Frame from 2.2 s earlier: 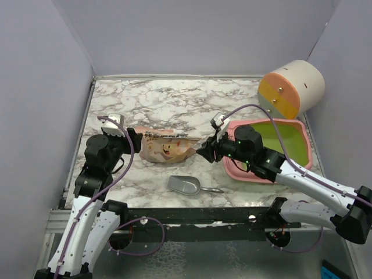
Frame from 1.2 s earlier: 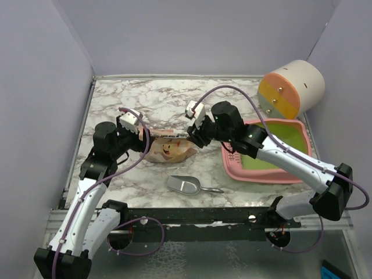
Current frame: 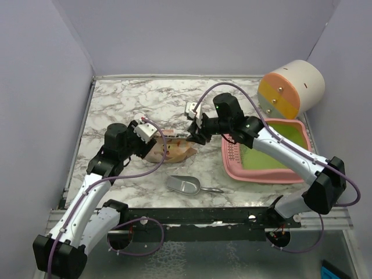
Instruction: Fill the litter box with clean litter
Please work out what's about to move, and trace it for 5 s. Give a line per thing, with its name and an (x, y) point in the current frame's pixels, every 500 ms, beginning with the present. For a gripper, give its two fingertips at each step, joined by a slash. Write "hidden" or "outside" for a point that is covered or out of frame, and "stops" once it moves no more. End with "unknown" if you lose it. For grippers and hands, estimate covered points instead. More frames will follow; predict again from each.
long metal bag clip: (179, 137) (179, 137) (179, 137) (181, 137) (183, 137) (184, 137) (185, 138) (186, 137) (191, 119) (198, 106) (205, 115)
robot's left gripper: (141, 132)/(152, 142) (142, 128)/(151, 141) (151, 134)/(153, 137) (153, 137)/(153, 137) (153, 137)/(153, 137) (154, 136)/(154, 137) (154, 137)/(154, 137) (155, 136)/(155, 136) (154, 137)/(155, 137) (153, 134)/(155, 136) (136, 102)/(150, 105)
robot's right gripper: (185, 140)/(187, 132) (184, 142)/(184, 135) (185, 141)/(185, 133) (182, 140)/(182, 134) (181, 137)/(182, 131) (181, 135)/(181, 133) (181, 135)/(181, 134) (185, 134)/(186, 133) (193, 116)/(194, 115) (195, 100)/(196, 100) (204, 109)/(205, 108)

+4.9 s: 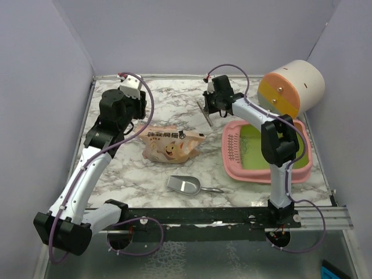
tan cat litter bag: (170, 145) (170, 145) (170, 143) (170, 140) (169, 138) (167, 137) (165, 133) stops
robot's left gripper: (137, 99)/(146, 101) (133, 117)/(147, 115) (132, 129)/(141, 122) (144, 122)/(147, 119) (151, 118)/(151, 118) (144, 121)/(144, 121) (147, 111)/(148, 111) stops
robot's right gripper: (204, 110)/(205, 110) (205, 110)/(208, 109) (208, 115)/(215, 112) (212, 122)/(218, 119) (209, 127)/(215, 123) (197, 125)/(201, 122) (191, 120)/(194, 117) (190, 126)/(191, 123) (191, 121)/(193, 118) (199, 125)/(197, 124) (190, 110)/(191, 108)

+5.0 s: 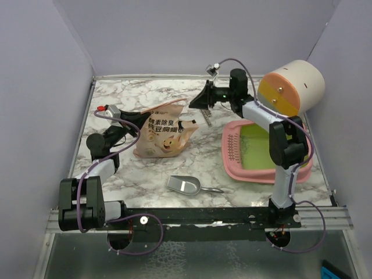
robot's left gripper: (149, 111)/(149, 111) (149, 110)/(149, 110) (150, 110)/(150, 110) (151, 109)/(151, 110) (151, 107)/(151, 108) (140, 98)/(143, 101) (144, 84)/(154, 97) (158, 92)/(162, 105) (160, 101)/(163, 115) (157, 101)/(160, 116) (165, 116)/(165, 116)
robot's right gripper: (189, 107)/(189, 105) (188, 119)/(188, 111) (180, 123)/(179, 115) (181, 131)/(180, 128) (181, 128)/(181, 127) (180, 122)/(180, 121) (182, 122)/(183, 119) (190, 123)/(192, 120) (195, 127)/(196, 125) (194, 129)/(196, 127) (197, 132)/(199, 130)

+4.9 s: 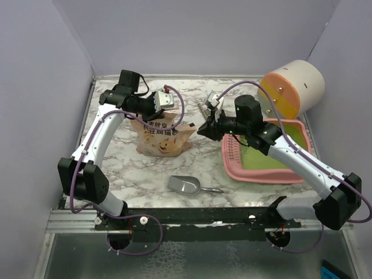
tan cat litter bag: (164, 135) (165, 137) (166, 137) (167, 137) (167, 137) (167, 137) (168, 137) (169, 138) (170, 141) stops
robot's left gripper: (164, 115)/(164, 117) (163, 116)/(164, 117) (166, 114)/(166, 114) (165, 115)/(166, 115) (166, 114)/(166, 115) (166, 114)/(167, 115) (167, 114)/(168, 115) (166, 117)/(167, 117) (163, 122)/(164, 123) stops
robot's right gripper: (197, 132)/(198, 130) (197, 131)/(198, 130) (185, 117)/(192, 112) (187, 119)/(191, 116) (184, 120)/(187, 117) (180, 128)/(182, 124) (184, 127)/(184, 127) (187, 113)/(189, 111) (181, 129)/(185, 123) (175, 131)/(178, 124) (177, 132)/(179, 129)

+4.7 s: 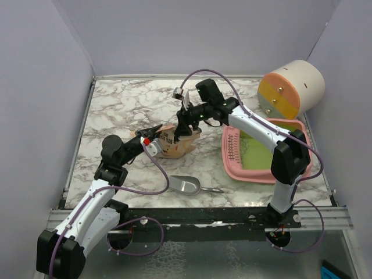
tan cat litter bag: (170, 142) (171, 142) (171, 140) (169, 135) (166, 131) stops
robot's left gripper: (163, 124)/(164, 125) (163, 124)/(164, 125) (165, 123)/(166, 124) (160, 115)/(161, 115) (133, 90)/(144, 95) (159, 139)/(167, 143) (181, 165)/(189, 172) (186, 165)/(189, 177) (185, 163)/(186, 173) (189, 170)/(189, 179) (191, 178)/(191, 178)
robot's right gripper: (174, 135)/(177, 128) (178, 130)/(178, 130) (186, 121)/(188, 120) (182, 114)/(185, 113) (199, 114)/(207, 110) (221, 158)/(228, 154) (225, 163)/(230, 159) (225, 165)/(230, 160) (230, 167)/(234, 162) stops

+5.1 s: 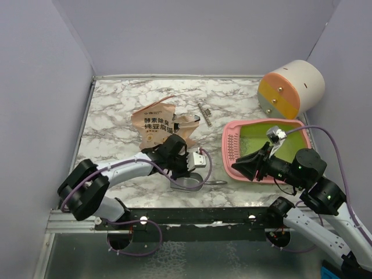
metal scoop: (195, 182) (189, 164) (185, 155) (186, 156) (186, 156) (187, 157) (188, 158) (189, 161) (192, 152) (197, 139) (212, 114)
robot's left gripper: (190, 175)/(190, 175) (179, 151)/(179, 151) (176, 146)/(176, 147) (177, 148)/(177, 148) (178, 148)/(178, 149) (178, 149)/(178, 149) (179, 150)/(179, 150) (181, 154)/(181, 155) (179, 149)/(184, 159) (156, 102)/(174, 120) (135, 96)/(150, 114)
robot's right gripper: (232, 163)/(236, 159) (216, 144)/(223, 140) (200, 144)/(206, 139) (197, 148)/(202, 143) (195, 147)/(198, 144) (195, 148)/(197, 145) (195, 151)/(198, 148) (197, 155)/(199, 152) (198, 155)/(200, 153) (206, 135)/(209, 133) (219, 113)/(224, 111)

